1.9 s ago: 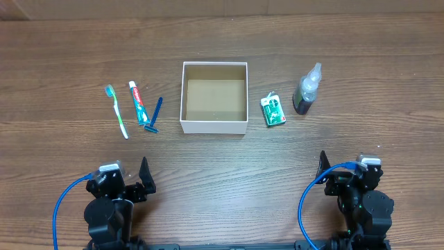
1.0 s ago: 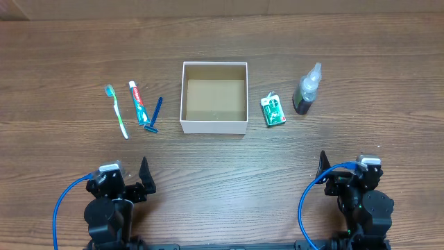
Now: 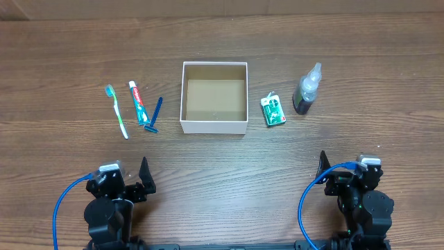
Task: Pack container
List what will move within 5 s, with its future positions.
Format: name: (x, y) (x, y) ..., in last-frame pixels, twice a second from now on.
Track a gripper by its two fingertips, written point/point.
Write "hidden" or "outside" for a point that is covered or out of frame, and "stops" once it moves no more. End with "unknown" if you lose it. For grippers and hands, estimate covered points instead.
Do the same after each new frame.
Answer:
clear pump bottle with dark liquid: (307, 91) (307, 91) (307, 91) (307, 91) (307, 91) (307, 91) (307, 91) (307, 91) (308, 96) (271, 85) (228, 85)
robot's right gripper: (319, 157)/(356, 157) (319, 152)/(356, 151) (296, 159)/(325, 147) (309, 114)/(341, 111) (310, 81)/(343, 87) (294, 83)/(328, 84) (299, 86)/(324, 89) (299, 88)/(318, 90) (304, 92)/(317, 93) (265, 93)/(280, 89) (228, 79)/(242, 77)

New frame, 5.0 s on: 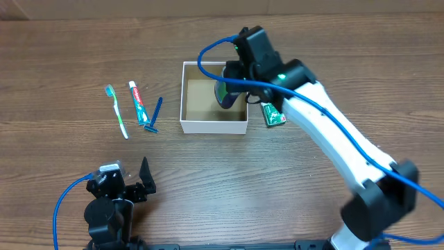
green soap packet: (273, 110) (273, 110) (273, 110) (273, 110) (273, 110) (273, 110) (275, 111) (291, 109) (235, 104) (215, 107) (209, 113)
robot's right gripper: (228, 79)/(242, 77) (237, 68)/(253, 68) (235, 69)/(255, 69) (243, 88)/(261, 86) (277, 85)/(304, 88) (268, 115)/(292, 114) (267, 118)/(283, 117) (283, 114)/(298, 115) (219, 114)/(235, 106) (218, 114)/(228, 97) (292, 91)/(328, 96)

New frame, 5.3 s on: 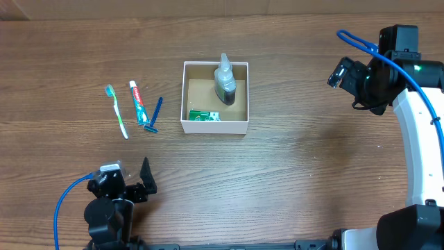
green toothbrush: (117, 111) (117, 111) (117, 111) (116, 112) (114, 115) (114, 112) (168, 70) (201, 85) (201, 98) stops
robot's left gripper: (111, 166)/(146, 160) (113, 159)/(146, 151) (106, 102)/(138, 92) (98, 121)/(121, 109) (106, 117)/(121, 110) (116, 122)/(116, 122) (167, 61)/(168, 61) (208, 83)/(208, 83) (188, 88)/(206, 87) (122, 82)/(149, 74) (132, 111)/(148, 106)

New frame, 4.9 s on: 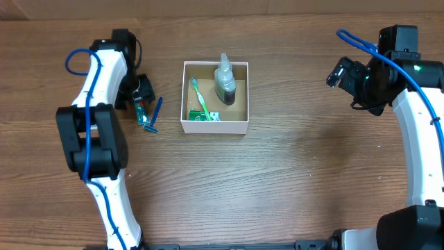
teal and red toothpaste tube: (139, 103) (135, 101) (141, 98) (158, 103) (165, 108) (167, 110) (167, 110) (167, 109) (169, 87) (193, 83) (199, 96)
robot's left gripper: (129, 108)/(149, 101) (135, 111)/(140, 110) (132, 93)/(136, 92) (177, 73)/(189, 73) (146, 95)/(164, 94) (154, 105)/(169, 105) (162, 102)/(178, 104) (169, 107)/(171, 107) (162, 87)/(164, 87) (198, 77)/(207, 77) (142, 94)/(170, 93)

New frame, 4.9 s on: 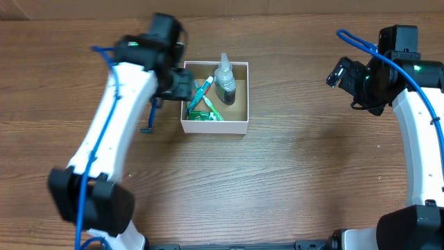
blue razor: (151, 117) (151, 117) (151, 117) (158, 103) (173, 78) (204, 97) stops
robot's left gripper: (158, 95)/(184, 94) (142, 122)/(162, 123) (151, 118)/(161, 119) (153, 117)/(153, 117) (185, 66)/(185, 66) (182, 94)/(214, 93) (90, 129)/(144, 129) (36, 231)/(95, 234) (106, 148)/(149, 145) (121, 170)/(155, 164) (125, 171)/(158, 165)

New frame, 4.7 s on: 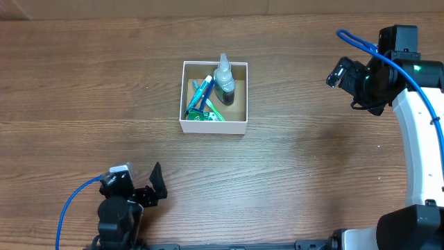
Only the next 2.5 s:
robot's right gripper: (326, 85)/(358, 102) (326, 85)/(358, 102) (369, 85)/(419, 95) (334, 154)/(375, 156) (324, 160)/(362, 162) (322, 167)/(359, 168)

